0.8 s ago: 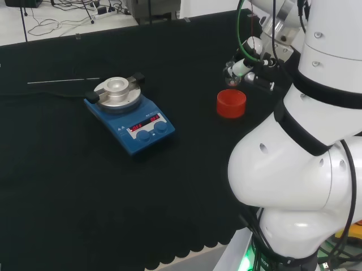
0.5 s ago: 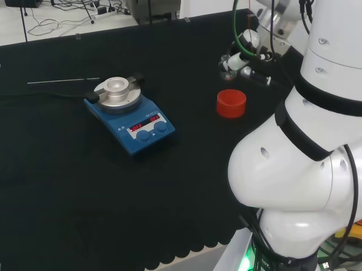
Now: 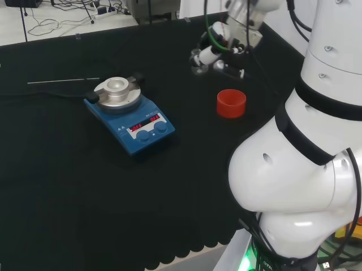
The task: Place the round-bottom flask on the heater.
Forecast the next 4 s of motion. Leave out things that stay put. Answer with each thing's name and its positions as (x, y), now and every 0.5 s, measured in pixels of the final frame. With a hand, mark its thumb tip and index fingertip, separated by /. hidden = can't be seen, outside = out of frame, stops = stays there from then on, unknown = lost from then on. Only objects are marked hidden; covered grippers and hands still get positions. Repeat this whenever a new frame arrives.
clear glass round-bottom flask: (198, 64) (167, 58) (142, 60) (127, 65) (118, 72) (113, 75) (115, 80) stops
five-fingered robot hand: (195, 60)/(196, 53) (163, 54)/(165, 46) (139, 55)/(140, 48) (124, 60)/(125, 53) (115, 67)/(115, 60) (110, 69)/(110, 62) (111, 73)/(111, 67) (113, 72)/(114, 65) (114, 70)/(116, 63)

